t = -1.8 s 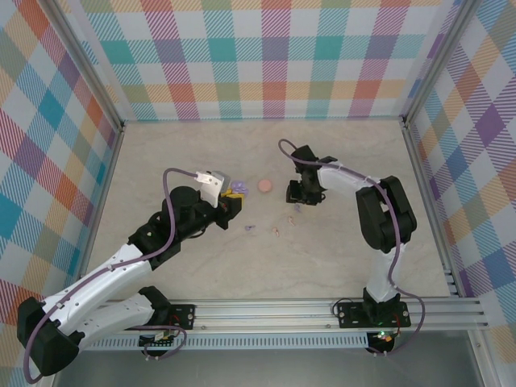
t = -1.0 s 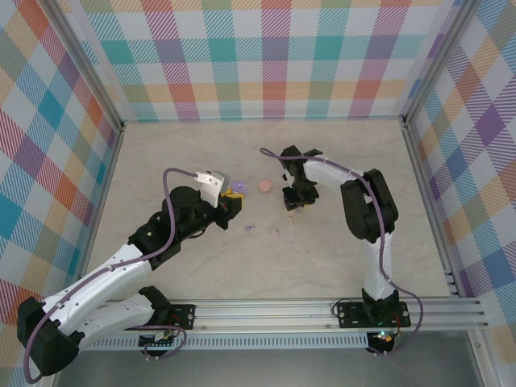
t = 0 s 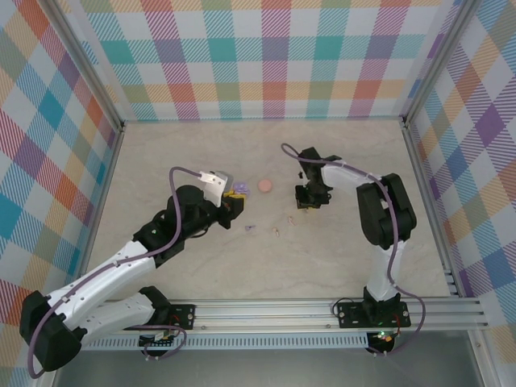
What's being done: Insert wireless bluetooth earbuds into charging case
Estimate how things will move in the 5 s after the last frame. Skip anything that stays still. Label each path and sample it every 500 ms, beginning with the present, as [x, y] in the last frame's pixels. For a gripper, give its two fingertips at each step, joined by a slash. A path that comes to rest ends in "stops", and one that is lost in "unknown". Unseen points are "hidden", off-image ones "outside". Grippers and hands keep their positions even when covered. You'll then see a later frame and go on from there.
purple charging case: [240, 190] [252, 196] [264, 193] [275, 189] stops
purple earbud: [306, 210] hidden hidden [279, 188] [273, 191] stops
robot's left gripper: [238, 193]/[243, 196] [250, 198]/[255, 200] [268, 194]/[271, 198] [278, 190]/[280, 195] stops
robot's right gripper: [305, 206]/[309, 206] [301, 191]/[304, 192] [296, 176]/[299, 176] [282, 185]/[285, 183] [277, 187]/[280, 185] [279, 182]/[282, 180] stops

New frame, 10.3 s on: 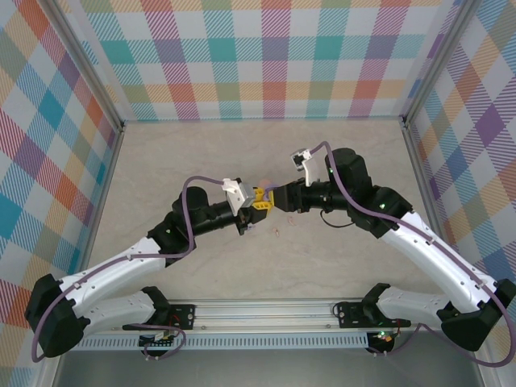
purple charging case: [270, 195] [273, 193] [273, 191] [273, 191] [273, 191] [273, 191] [273, 192] [272, 192] [259, 189] [246, 185] [242, 186]
purple earbud: [269, 196] [272, 193] [271, 191] [270, 191] [271, 191] [271, 191] [270, 192] [270, 192] [257, 189] [244, 187] [239, 188]
robot's left gripper: [270, 196]/[273, 202] [273, 194]/[276, 200] [272, 191]/[275, 197] [272, 191]/[275, 196] [272, 193]/[275, 198] [272, 194]/[275, 199] [272, 194]/[275, 199] [272, 194]/[275, 199] [268, 189]/[272, 194] [249, 187]/[253, 191] [237, 191]/[241, 195]
robot's right gripper: [272, 191]/[280, 188] [274, 191]/[286, 185] [285, 186]/[291, 183] [282, 188]/[285, 187] [282, 188]/[285, 186] [281, 188]/[284, 187] [278, 191]/[281, 189] [277, 191]/[280, 190] [281, 191]/[287, 188] [285, 193]/[294, 191] [266, 211]/[275, 208]

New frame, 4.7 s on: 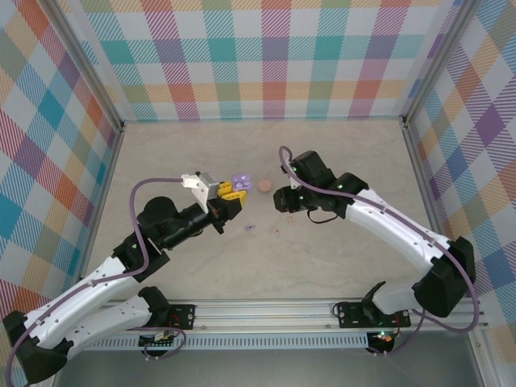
purple earbud: [249, 227] [249, 227] [249, 227] hidden hidden hidden hidden [257, 223] [261, 223] [265, 223] hidden
robot's right gripper: [280, 199]/[289, 196] [257, 212]/[266, 209] [247, 218]/[257, 211] [246, 229]/[256, 218] [250, 228]/[257, 220] [253, 218]/[261, 212] [253, 221]/[263, 214] [255, 220]/[264, 217] [254, 221]/[261, 219] [257, 220]/[261, 218] [272, 213]/[276, 213]

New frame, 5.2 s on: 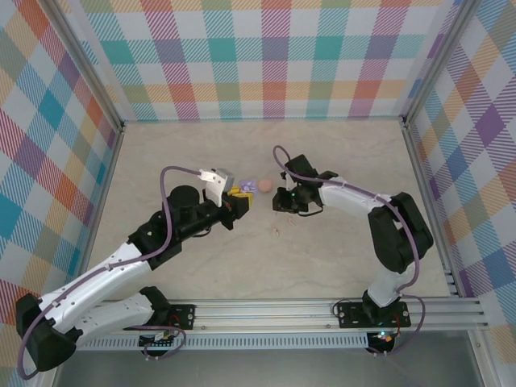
purple charging case: [248, 189] [251, 191] [261, 196] [264, 199] [267, 201] [268, 202] [269, 201] stops
purple earbud: [246, 189] [249, 190] [259, 195] [261, 199] [264, 202] [265, 203] [266, 201] [267, 201] stops
robot's left gripper: [244, 191]/[248, 194] [247, 192]/[251, 195] [258, 197]/[261, 200] [265, 201]/[268, 206] [265, 202]/[268, 207] [266, 204]/[269, 209] [268, 202]/[271, 207] stops
robot's right gripper: [277, 206]/[280, 207] [288, 189]/[292, 190] [287, 184]/[290, 183] [273, 194]/[276, 192] [274, 192]/[278, 189] [273, 192]/[276, 190] [273, 192]/[277, 189] [274, 192]/[278, 190] [273, 193]/[277, 190] [272, 194]/[277, 191] [269, 198]/[279, 191]

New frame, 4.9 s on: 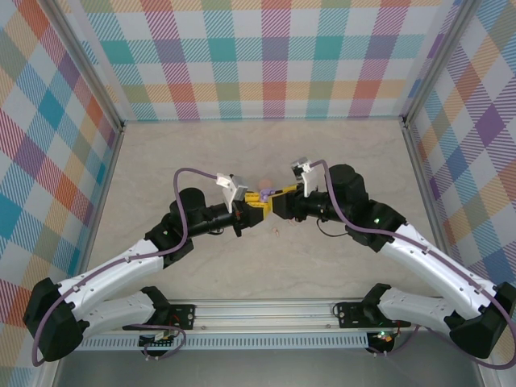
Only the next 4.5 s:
purple charging case: [267, 198] [268, 198] [270, 200] [272, 202] [271, 200] [268, 197] [259, 191] [249, 185] [240, 179] [237, 181]
robot's left gripper: [267, 199]/[269, 204] [266, 199]/[269, 203] [266, 202]/[269, 207] [271, 204]/[272, 209] [274, 204]/[275, 209] [269, 199]/[272, 204] [245, 175]/[250, 176] [238, 177]/[242, 177] [235, 179]/[239, 178] [225, 182]/[241, 179]
robot's right gripper: [270, 197]/[278, 192] [283, 191]/[296, 185] [291, 192]/[296, 191] [282, 194]/[285, 193] [285, 197]/[288, 195] [289, 198]/[292, 195] [297, 196]/[303, 194] [299, 198]/[304, 197] [299, 198]/[305, 196] [301, 201]/[310, 199]

